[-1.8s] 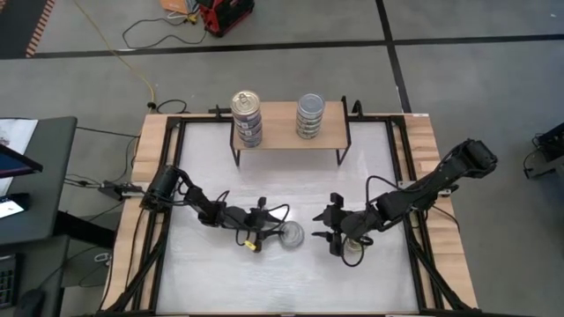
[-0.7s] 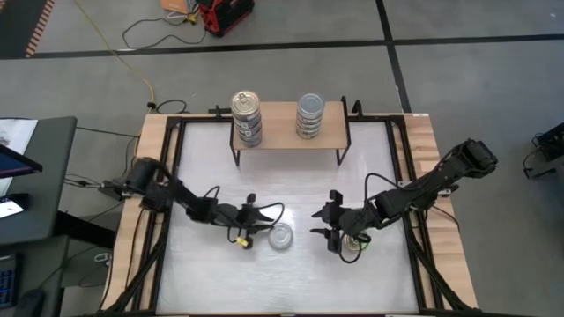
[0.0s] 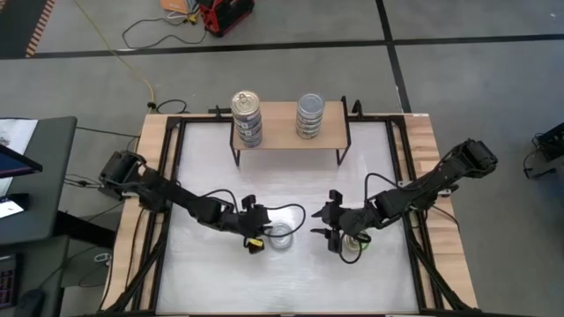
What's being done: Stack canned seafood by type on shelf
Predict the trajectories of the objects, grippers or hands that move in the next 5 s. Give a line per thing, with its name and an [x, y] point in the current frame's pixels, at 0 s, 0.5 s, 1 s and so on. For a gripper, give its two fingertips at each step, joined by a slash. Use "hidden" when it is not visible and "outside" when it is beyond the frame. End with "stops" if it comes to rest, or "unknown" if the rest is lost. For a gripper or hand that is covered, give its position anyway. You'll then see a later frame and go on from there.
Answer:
silver seafood can: [280, 236] [281, 237] [283, 238] [274, 224] [272, 219] [271, 216] [272, 216] [276, 211] [289, 188] [311, 130] [316, 111]
robot's left gripper: [271, 223]/[271, 227] [271, 228]/[271, 228] [273, 228]/[273, 230] [270, 226]/[270, 228] [266, 224]/[266, 226] [253, 220]/[253, 220] [240, 212]/[241, 213] [240, 208]/[241, 215] [242, 206]/[242, 214] [247, 217]/[244, 224] [251, 195]/[250, 202]
robot's right gripper: [311, 231]/[312, 217] [310, 231]/[311, 217] [310, 232]/[310, 218] [304, 243]/[304, 229] [294, 234]/[295, 219] [275, 229]/[278, 206] [273, 227]/[277, 210] [276, 221]/[278, 213] [294, 189]/[295, 182] [317, 129]/[318, 123] [317, 114]/[319, 110]

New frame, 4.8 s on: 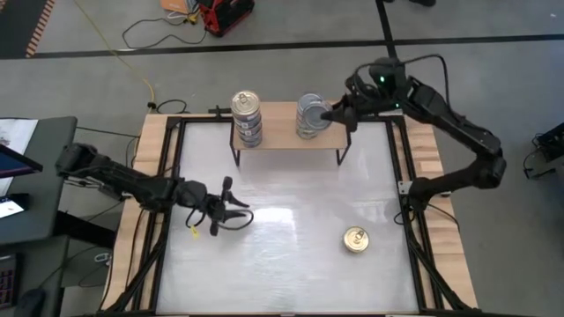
silver seafood can: [317, 116] [314, 103] [314, 99] [314, 96] [314, 97] [316, 97] [316, 96] [313, 98] [311, 100] stops
robot's left gripper: [249, 206]/[247, 212] [251, 194]/[250, 200] stops
robot's right gripper: [319, 117]/[321, 113] [315, 105]/[317, 101] [320, 90]/[322, 89] [317, 93]/[318, 93] [317, 95]/[318, 96] [318, 95]/[320, 96] [316, 94]/[319, 96] [313, 92]/[316, 92] [310, 92]/[314, 92] [315, 83]/[319, 81] [332, 119]/[339, 110]

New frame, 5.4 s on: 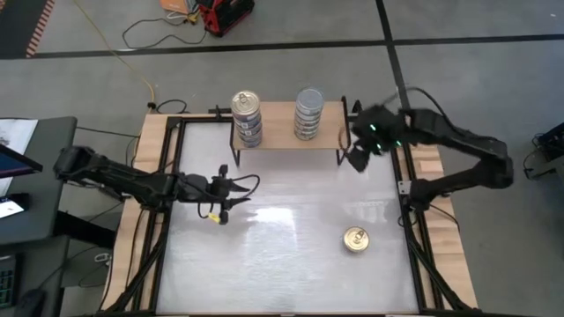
gold-lidded seafood can: [355, 240] [355, 240] [355, 240] [343, 240] [328, 240] [313, 232] [302, 223] [299, 218] stops
robot's left gripper: [251, 192]/[251, 199] [253, 206]/[253, 213] [266, 223]/[266, 230] [274, 227]/[273, 234] [269, 221]/[270, 229] [265, 227]/[265, 234] [280, 222]/[279, 230] [283, 216]/[282, 227] [288, 210]/[286, 224] [288, 214]/[284, 229] [287, 216]/[282, 230]
robot's right gripper: [346, 159]/[354, 147] [353, 224]/[359, 210] [368, 239]/[375, 226] [364, 236]/[370, 228] [333, 233]/[335, 231] [310, 225]/[311, 223] [310, 217]/[311, 216] [308, 215]/[310, 212] [307, 224]/[311, 212] [304, 231]/[308, 219] [297, 228]/[300, 215]

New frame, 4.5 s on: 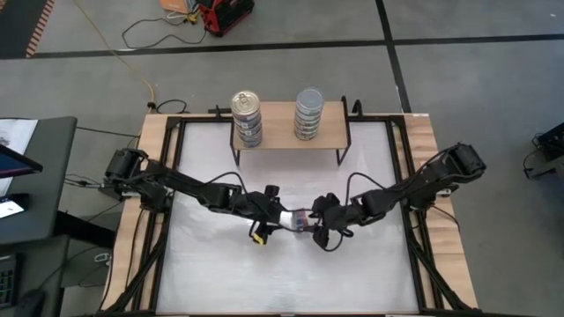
gold-lidded seafood can: [300, 220] [298, 220] [297, 219] [296, 218] [296, 217] [295, 216] [294, 216] [290, 214] [285, 213] [287, 196] [261, 148]
robot's left gripper: [288, 214]/[284, 229] [287, 216]/[282, 230] [291, 213]/[284, 226] [298, 217]/[288, 228] [304, 214]/[288, 225] [304, 218]/[286, 223] [302, 216]/[284, 220] [292, 219]/[280, 220] [291, 215]/[281, 218] [289, 191]/[285, 203] [253, 138]/[253, 150]
robot's right gripper: [304, 231]/[308, 219] [297, 228]/[300, 215] [322, 234]/[326, 221] [343, 250]/[346, 235] [348, 256]/[351, 241] [346, 255]/[348, 240] [344, 254]/[347, 240] [342, 254]/[345, 239] [342, 251]/[344, 237] [340, 245]/[343, 230] [312, 226]/[314, 209]

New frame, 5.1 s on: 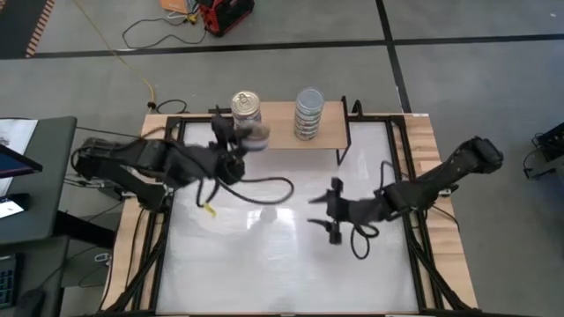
gold-lidded seafood can: [255, 137] [246, 118] [251, 100] [248, 95] [248, 95] [251, 98] [254, 98] [255, 93] [257, 89] [256, 95] [252, 100]
robot's left gripper: [250, 128]/[250, 140] [242, 111]/[244, 123] [244, 93]/[249, 104] [243, 93]/[247, 103] [244, 93]/[248, 103] [249, 100]/[253, 110] [249, 100]/[253, 110] [238, 93]/[246, 108] [226, 95]/[236, 112] [211, 93]/[226, 110] [216, 97]/[229, 117]
robot's right gripper: [306, 216]/[307, 199] [294, 151]/[299, 133] [283, 117]/[285, 99] [271, 107]/[269, 92] [267, 107]/[265, 86] [258, 110]/[257, 91] [259, 100]/[258, 89] [259, 94]/[259, 83] [264, 88]/[264, 76] [260, 98]/[258, 87] [257, 102]/[255, 92]

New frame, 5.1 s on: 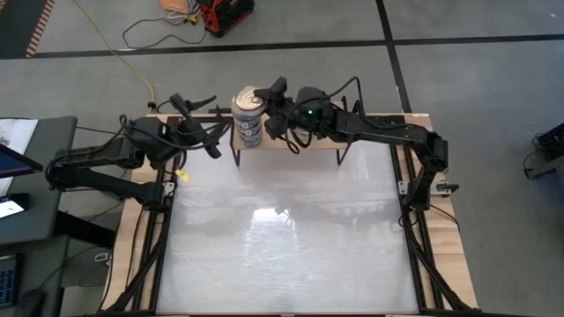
robot's left gripper: [218, 97]/[230, 116] [227, 94]/[234, 112] [234, 91]/[238, 106] [235, 94]/[237, 108] [235, 98]/[237, 108] stops
robot's right gripper: [257, 102]/[255, 91] [257, 93]/[256, 82] [254, 96]/[252, 85] [250, 99]/[248, 88] [249, 104]/[247, 90] [253, 103]/[250, 89] [257, 102]/[254, 83] [263, 100]/[260, 79] [262, 106]/[259, 85] [251, 118]/[250, 95] [246, 119]/[246, 94]

